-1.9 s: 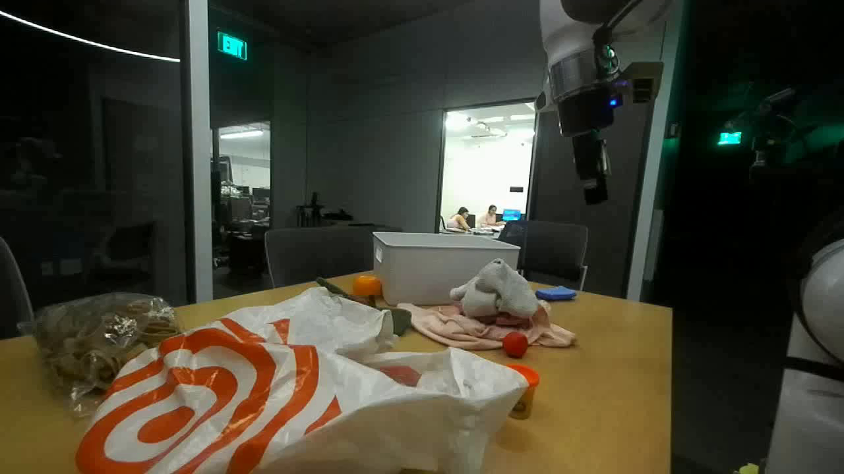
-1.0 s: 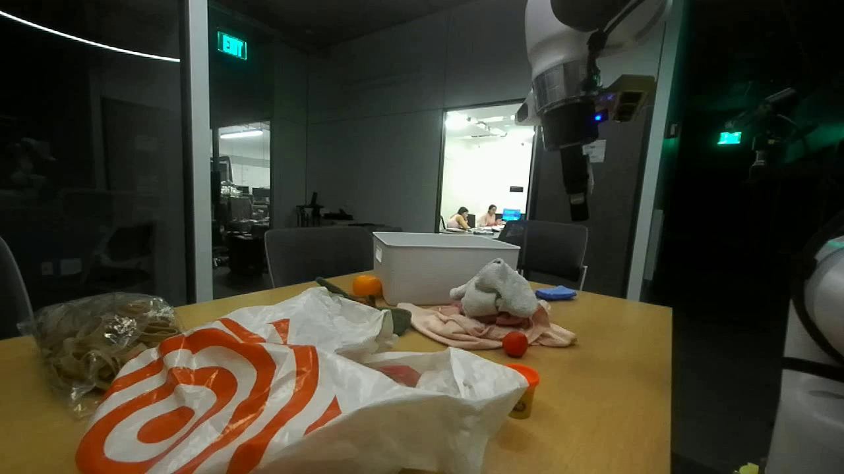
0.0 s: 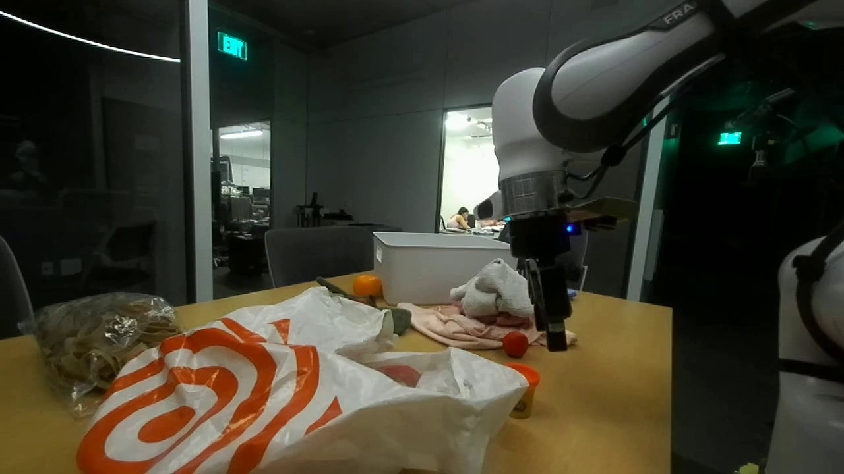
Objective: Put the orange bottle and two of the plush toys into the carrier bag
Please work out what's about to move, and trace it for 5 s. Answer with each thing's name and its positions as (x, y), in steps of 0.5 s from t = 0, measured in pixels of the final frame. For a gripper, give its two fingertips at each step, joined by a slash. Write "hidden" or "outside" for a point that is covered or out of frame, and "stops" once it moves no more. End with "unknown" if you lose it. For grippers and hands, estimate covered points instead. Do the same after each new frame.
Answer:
small tub with orange lid: (521, 391) (521, 391) (521, 391) (516, 386) (477, 330) (437, 302) (411, 350) (384, 385) hidden hidden hidden
gripper: (544, 329)/(557, 349) (529, 359)/(546, 381) (518, 384)/(534, 404) (515, 388)/(524, 400) (477, 329)/(485, 342) (435, 302)/(445, 318) (410, 357)/(423, 372) (388, 393)/(406, 406) (378, 375)/(407, 393) (431, 307)/(453, 328) (503, 311)/(511, 330)

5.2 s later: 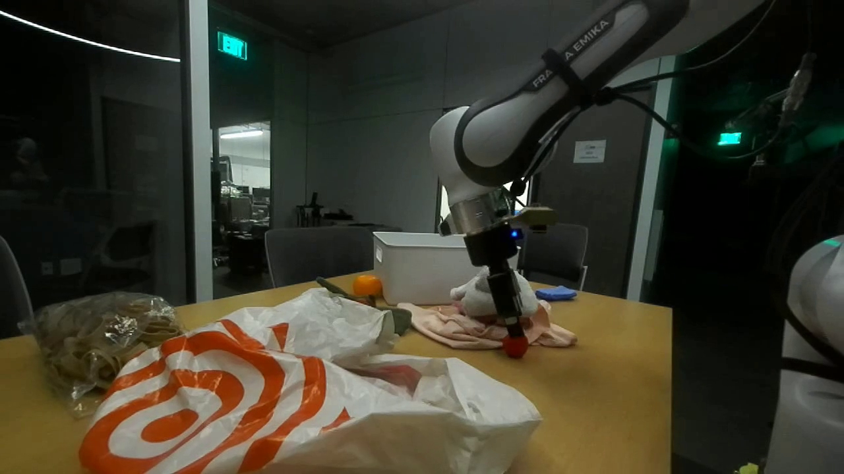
small red plush fruit: (514, 344) (514, 344) (514, 346) (506, 342) (470, 323) (423, 322) (384, 342) (374, 363) hidden hidden hidden
gripper: (515, 316)/(518, 336) (521, 325)/(512, 347) (519, 343)/(510, 364) (515, 347)/(510, 360) (474, 317)/(474, 334) (425, 316)/(428, 337) (381, 337)/(387, 359) (369, 367)/(376, 392) (357, 336)/(365, 371) (398, 265)/(399, 293) (443, 238)/(438, 261)

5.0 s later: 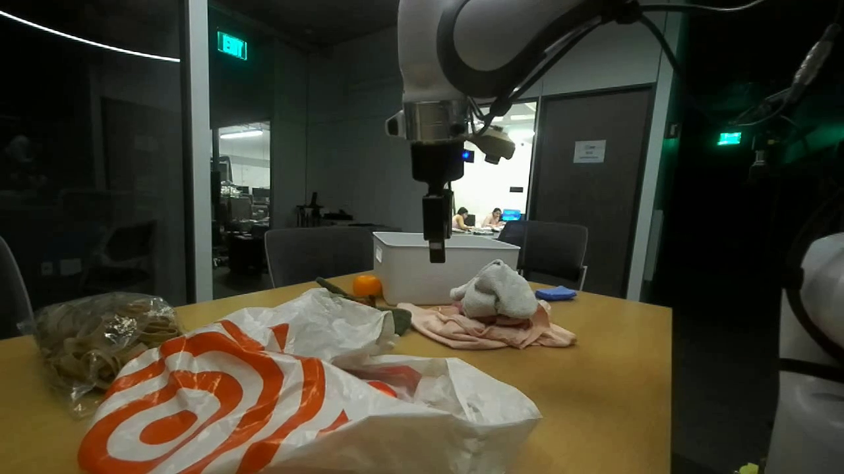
gripper: (443, 238)/(438, 261) (444, 241)/(439, 265) (406, 239)/(395, 260) (386, 243)/(369, 260) (375, 245)/(356, 261) (377, 249)/(357, 265) (377, 255)/(355, 269) (372, 261)/(349, 275) (381, 265)/(357, 279) (380, 272)/(356, 284) (377, 282)/(356, 293)

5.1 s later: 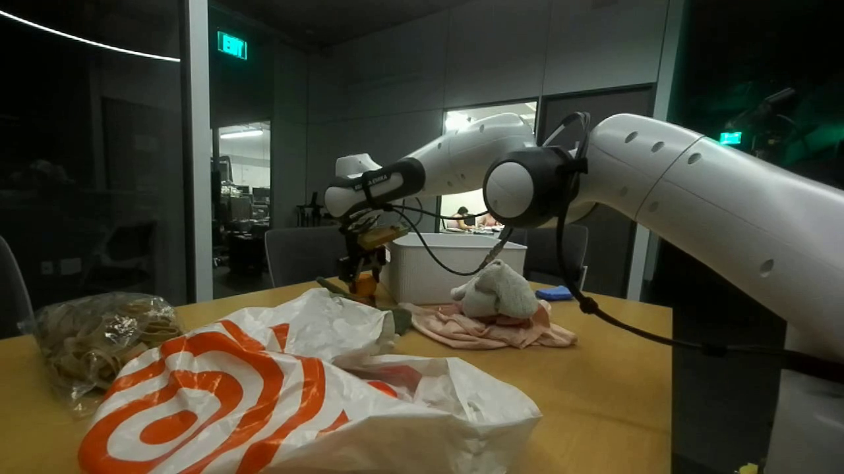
round orange plush fruit: (364, 284) (360, 273) (355, 242) (349, 209) (365, 234) (393, 274) (379, 289) (377, 310) (383, 335) (386, 359) (369, 362)
gripper: (376, 282)/(356, 292) (374, 271)/(353, 281) (372, 220)/(352, 226) (363, 202)/(345, 210) (377, 231)/(360, 236) (406, 269)/(399, 275) (386, 286)/(392, 295) (374, 286)/(388, 294) (392, 317)/(409, 322) (386, 349)/(408, 352) (364, 343)/(386, 349)

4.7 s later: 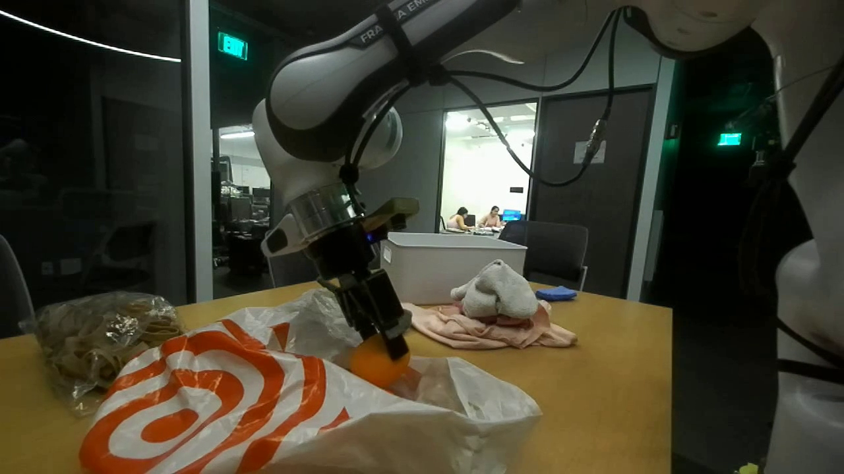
round orange plush fruit: (380, 361) (365, 362) (367, 363) (367, 363) (367, 363) (367, 363) (367, 363) (367, 363) (369, 364) (384, 369) (399, 373)
gripper: (379, 351)/(401, 355) (360, 335)/(381, 342) (347, 302)/(354, 313) (350, 295)/(346, 313) (359, 301)/(349, 318) (379, 299)/(361, 315) (382, 304)/(360, 317) (393, 313)/(370, 325) (394, 331)/(375, 339) (392, 336)/(388, 338) (399, 315)/(396, 315)

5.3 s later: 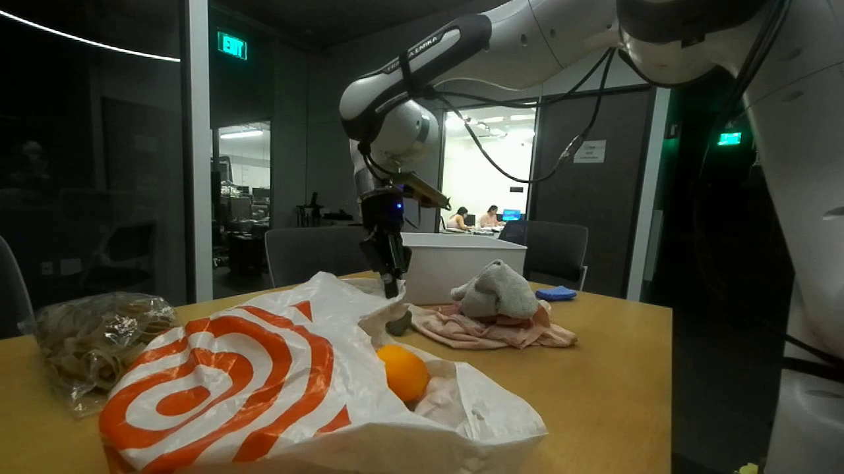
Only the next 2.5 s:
white carrier bag with red bullseye: (315, 388) (312, 377) (310, 367) (311, 368) (310, 380) (311, 394)
gripper: (398, 297)/(395, 297) (386, 262)/(383, 262) (383, 231)/(381, 232) (392, 232)/(390, 232) (404, 224)/(392, 224) (410, 211)/(395, 210)

